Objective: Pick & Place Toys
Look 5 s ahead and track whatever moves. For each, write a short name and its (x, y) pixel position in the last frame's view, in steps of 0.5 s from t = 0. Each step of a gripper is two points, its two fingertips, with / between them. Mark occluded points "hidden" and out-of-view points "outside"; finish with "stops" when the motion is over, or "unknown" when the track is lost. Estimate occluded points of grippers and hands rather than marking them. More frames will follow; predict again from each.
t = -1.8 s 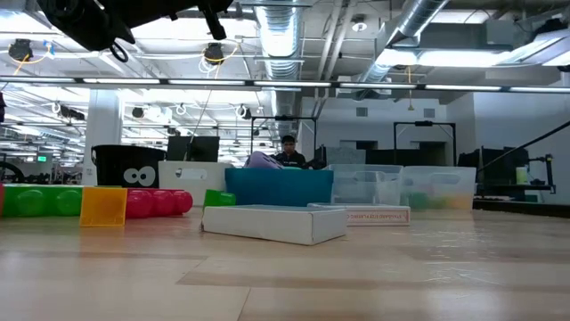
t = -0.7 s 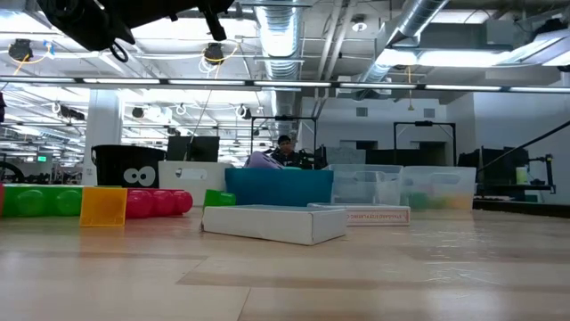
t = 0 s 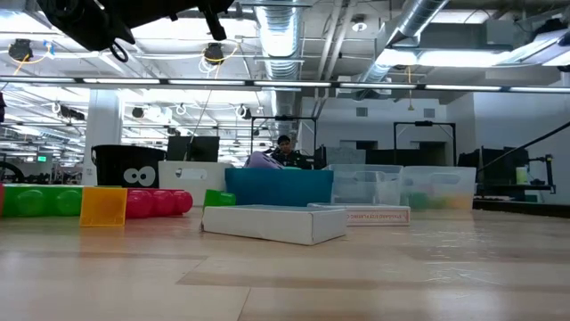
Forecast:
small yellow toy block: hidden hidden hidden (394, 91) (397, 114) hidden hidden hidden hidden hidden hidden
robot's left gripper: outside outside outside outside outside outside outside outside outside outside (265, 5)/outside
robot's right gripper: outside outside (456, 94)/(474, 94) (388, 98)/(400, 93) (383, 114)/(392, 109) (415, 159)/(422, 154) (389, 160)/(405, 152) (372, 42)/(384, 46) (392, 67)/(399, 62) (305, 55)/(296, 77) (275, 123)/(275, 134)

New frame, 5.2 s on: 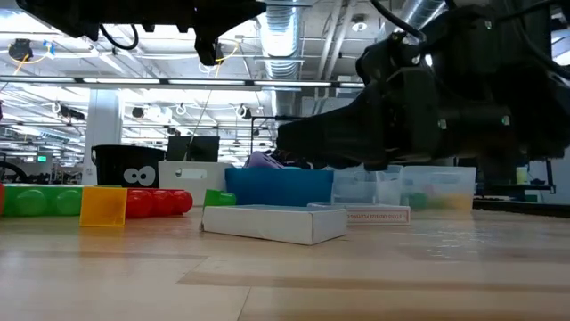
robot's left gripper: (265, 6)/outside (264, 17)/(263, 7) (252, 84)/(252, 78) (249, 151)/(254, 145) (228, 147)/(228, 136) (204, 163)/(204, 160) (204, 169)/(204, 164) (211, 167)/(210, 165) (210, 190)/(208, 191) (215, 203)/(213, 207) (217, 204)/(217, 208)
robot's right gripper: (279, 134)/(276, 146) (275, 128)/(275, 141) (273, 118)/(271, 131) (266, 128)/(268, 139) (264, 131)/(266, 141) (255, 135)/(258, 144) (254, 144)/(256, 153) (257, 142)/(256, 152) (258, 152)/(257, 160) (258, 156)/(258, 163) (259, 161)/(258, 166)

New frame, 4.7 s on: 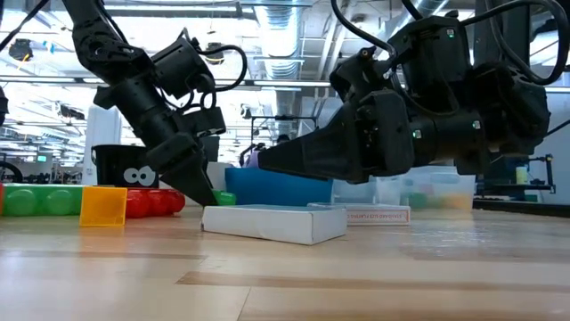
small green toy block: (219, 201) (224, 199) (235, 185) (256, 149) (252, 78) (218, 87) (202, 93) hidden hidden (199, 177) (199, 177)
robot's left gripper: (217, 204)/(216, 209) (218, 204)/(217, 207) (229, 194)/(232, 194) (254, 160)/(257, 153) (250, 90)/(256, 79) (207, 89)/(223, 89) (194, 95)/(214, 96) (189, 104)/(210, 104) (193, 106)/(217, 105) (210, 130)/(213, 120) (198, 137)/(192, 121)

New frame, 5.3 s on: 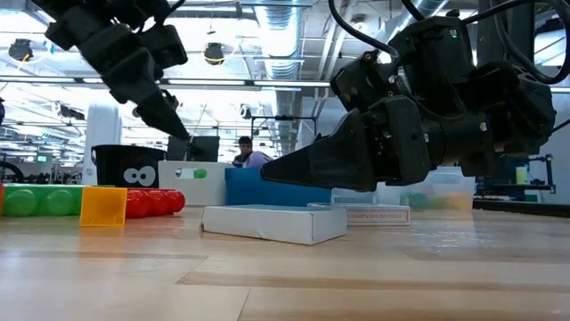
robot's left gripper: (188, 139)/(174, 120) (158, 158)/(172, 130) (113, 179)/(143, 148) (116, 187)/(146, 169) (143, 197)/(181, 181) (140, 213)/(179, 200) (140, 213)/(176, 205) (141, 211)/(174, 208) (141, 211)/(169, 210) (143, 210)/(165, 211) (147, 211)/(167, 209)
robot's right gripper: (264, 171)/(260, 176) (259, 169)/(257, 176) (243, 150)/(243, 158) (236, 160)/(238, 164) (235, 166)/(237, 169) (236, 174)/(237, 175) (236, 177)/(238, 178) (236, 177)/(238, 179) (238, 184)/(240, 185) stops

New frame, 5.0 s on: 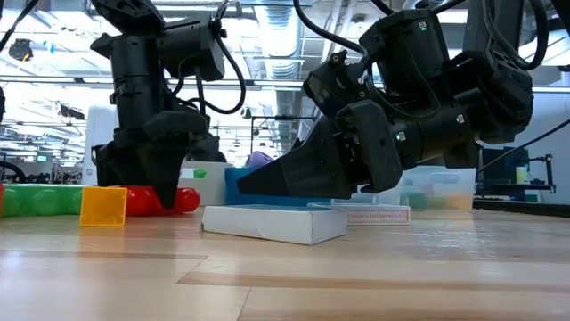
long red toy block: (155, 200) (177, 136) (189, 102) (207, 135) hidden hidden hidden hidden hidden hidden hidden
robot's left gripper: (147, 211)/(167, 209) (177, 151)/(196, 137) (188, 107)/(206, 98) (204, 137)/(222, 133) (206, 139)/(228, 131) (218, 78)/(228, 53) (205, 56)/(204, 16) (137, 103)/(139, 80) (108, 123)/(113, 104) (80, 176)/(86, 166) (20, 212)/(28, 209)
robot's right gripper: (239, 186)/(241, 187) (238, 185)/(240, 187) (231, 174)/(234, 178) (229, 172)/(232, 177) (228, 170)/(232, 177) (215, 144)/(228, 156) (179, 145)/(194, 149) (169, 113)/(189, 118) (176, 132)/(195, 132) (178, 132)/(193, 134) (176, 131)/(192, 136)

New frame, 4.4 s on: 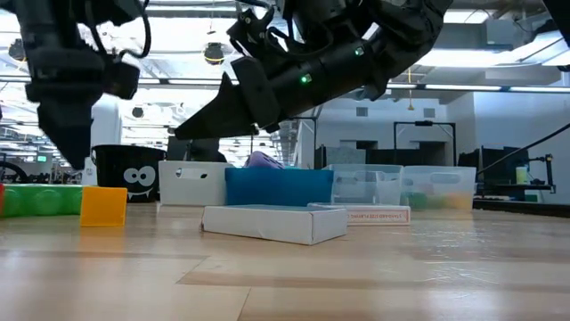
long green toy block: (42, 201) (42, 200) (42, 199) (63, 188) (114, 161) (166, 135) (185, 122) (192, 119) (191, 158) (191, 176) (191, 179)
robot's left gripper: (84, 167)/(89, 157) (28, 208)/(35, 204) (24, 213)/(34, 211) (56, 209)/(64, 208) (139, 179)/(148, 173) (182, 136)/(191, 135) (191, 107)/(201, 110) (200, 114)/(209, 113) (202, 132)/(215, 131) (200, 110)/(213, 108) (152, 135)/(161, 131)
robot's right gripper: (178, 133)/(194, 134) (176, 129)/(191, 134) (177, 136)/(193, 142) (173, 132)/(191, 141) (173, 131)/(190, 139) (174, 127)/(192, 134) (175, 128)/(193, 136) (176, 129)/(193, 137) (176, 132)/(194, 139) (179, 137)/(196, 144) (180, 142)/(199, 150)

